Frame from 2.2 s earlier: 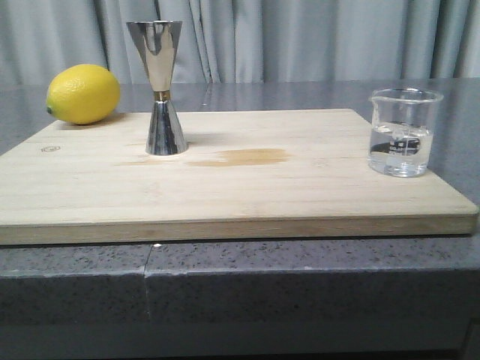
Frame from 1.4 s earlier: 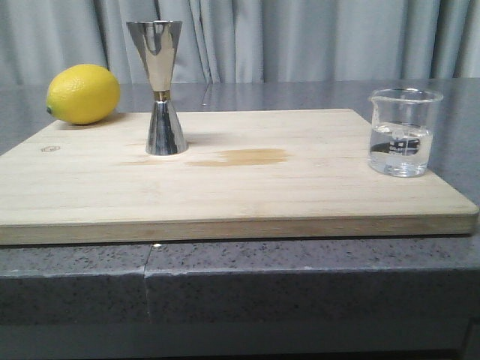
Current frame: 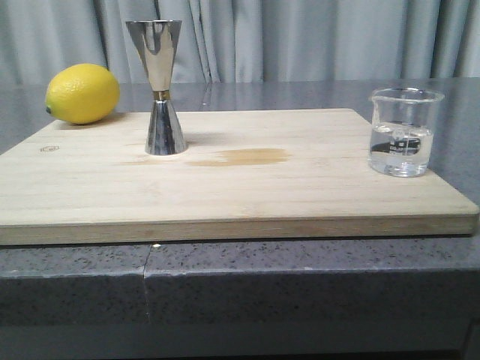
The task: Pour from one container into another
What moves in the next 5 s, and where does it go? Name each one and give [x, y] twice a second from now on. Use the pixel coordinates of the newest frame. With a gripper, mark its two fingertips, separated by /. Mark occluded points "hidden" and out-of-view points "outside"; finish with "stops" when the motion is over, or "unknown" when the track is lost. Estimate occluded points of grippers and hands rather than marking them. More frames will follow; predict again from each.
steel jigger: [160, 88] [160, 88] [160, 88] [160, 88] [160, 88] [160, 88] [160, 88] [160, 88] [161, 87] [162, 82] [164, 53]
robot's left gripper: outside outside outside [74, 80]/[109, 86] [134, 117]/[164, 128] [151, 94]/[179, 105] [174, 96]/[202, 105] [183, 97]/[210, 105] [187, 100]/[201, 104] [190, 102]/[197, 105] [194, 62]/[201, 63]

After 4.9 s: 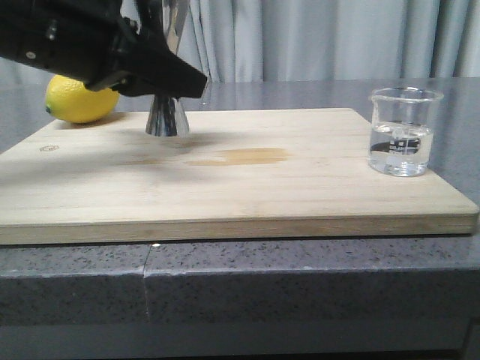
steel jigger: [165, 66] [160, 0] [163, 0] [163, 0] [163, 0] [163, 0] [163, 5] [167, 14] [170, 19] [172, 21] [173, 22]
small glass beaker: [403, 133] [403, 133] [403, 133] [403, 132] [404, 131] [398, 126] [345, 54] hidden hidden hidden hidden
robot's left gripper: [194, 86]/[201, 88] [189, 3]/[196, 1] [195, 5]/[202, 3] [195, 7]/[203, 5] [196, 8]/[203, 6] [196, 8]/[203, 6] [197, 27]/[203, 26] [207, 41]/[212, 40] [210, 38]/[215, 36] [215, 41]/[219, 39] [215, 42]/[219, 40]
robot's right gripper: outside outside [464, 91]/outside [396, 120]/[451, 107] [373, 127]/[424, 112] [369, 130]/[403, 118] [310, 59]/[343, 46] outside outside outside outside

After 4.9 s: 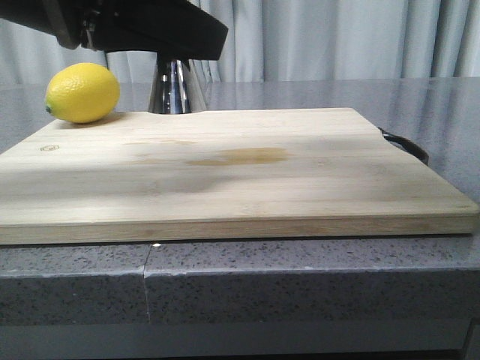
robot's right gripper: outside outside outside outside outside outside outside outside outside outside [318, 80]/[338, 72]

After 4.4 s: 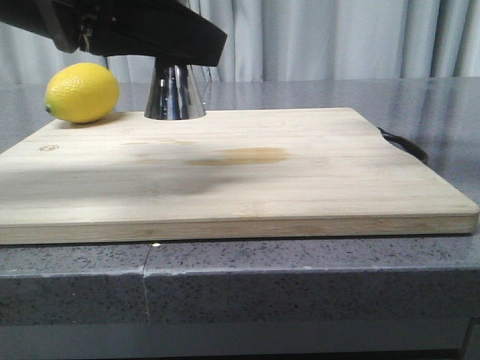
steel jigger: [170, 28] [170, 28] [169, 28] [169, 29] [168, 29] [168, 30] [162, 44] [152, 67] [147, 82] [149, 84] [150, 87]
robot's left gripper: [214, 47]/[217, 46] [214, 47]/[217, 46] [213, 48]/[216, 47] [213, 49]/[216, 47] [213, 49]/[216, 47] [213, 49]/[216, 47] [205, 37]/[209, 38] [177, 74]/[182, 75] [184, 102]/[188, 104] stops
robot's right gripper: outside [321, 66]/[342, 58] [307, 107]/[326, 100] [306, 107]/[326, 100] [303, 111]/[329, 102] [290, 65]/[324, 54] outside outside stops

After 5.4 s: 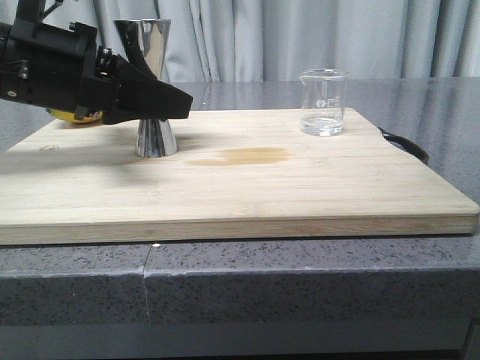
robot's left gripper: [186, 107]/[190, 109] [182, 109]/[191, 115] [143, 93]/[148, 97] [62, 35]/[65, 29] outside stops

